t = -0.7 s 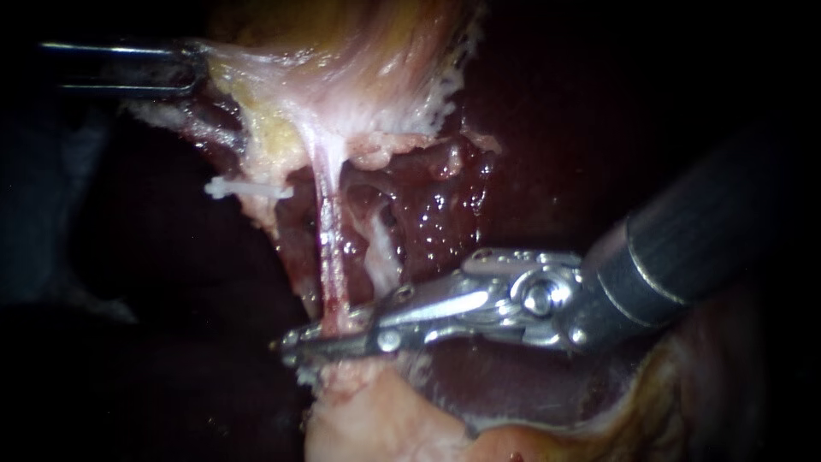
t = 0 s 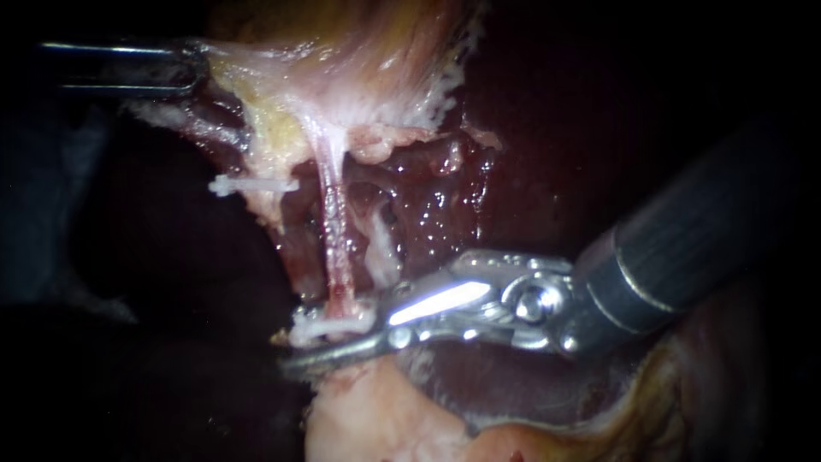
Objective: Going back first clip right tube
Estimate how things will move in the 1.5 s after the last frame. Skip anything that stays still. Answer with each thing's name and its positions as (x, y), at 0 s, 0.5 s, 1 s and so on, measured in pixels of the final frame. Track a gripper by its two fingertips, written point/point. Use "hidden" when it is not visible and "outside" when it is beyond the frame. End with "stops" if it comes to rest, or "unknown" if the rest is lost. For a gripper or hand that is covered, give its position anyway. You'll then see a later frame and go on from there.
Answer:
white surgical clip: (331, 325) (338, 313) (341, 308) (350, 308)
left gripper: (208, 53)/(203, 85) (209, 54)/(204, 86) (209, 54)/(204, 86) (228, 62)/(224, 94)
right gripper: (277, 338)/(281, 367) (349, 286)/(352, 351) (433, 242)/(435, 324) (472, 227)/(474, 310)

